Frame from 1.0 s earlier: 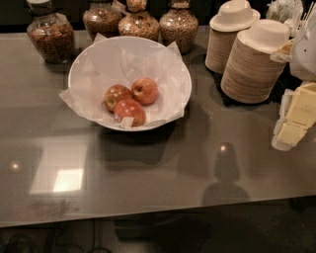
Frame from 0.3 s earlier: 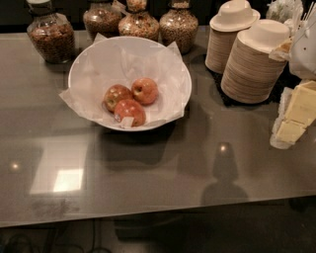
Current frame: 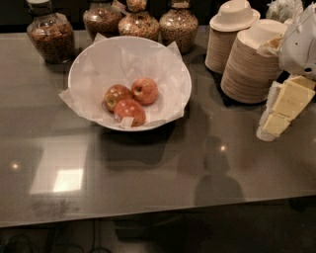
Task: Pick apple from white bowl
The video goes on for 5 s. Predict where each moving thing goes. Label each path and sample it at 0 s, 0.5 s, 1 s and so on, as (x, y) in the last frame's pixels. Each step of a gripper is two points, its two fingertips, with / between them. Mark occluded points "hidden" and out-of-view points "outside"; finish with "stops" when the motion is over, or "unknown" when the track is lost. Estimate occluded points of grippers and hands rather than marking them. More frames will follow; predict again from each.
robot gripper: (258, 51)/(264, 137) (221, 35)/(230, 118) (190, 22)/(203, 102) (190, 21)/(201, 101) (174, 24)/(184, 101) (159, 36)/(169, 96) (152, 40)/(163, 94) (149, 42)/(162, 94) (147, 48)/(162, 94) (145, 51)/(163, 96) (139, 56)/(159, 101)

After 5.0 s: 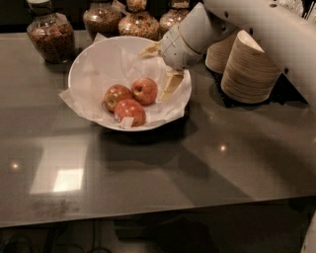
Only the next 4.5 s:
red apple: (145, 91) (145, 91) (144, 91) (144, 91) (144, 90) (144, 91) (148, 85) (154, 76) (159, 69) (155, 70)
robot gripper: (139, 56)/(159, 101) (134, 66)/(156, 107) (131, 72)/(153, 108) (129, 75)/(149, 107) (131, 79)/(145, 106) (131, 80)/(145, 106) (136, 73)/(150, 101) (142, 64)/(155, 92) (148, 56)/(159, 86) (143, 55)/(153, 88)

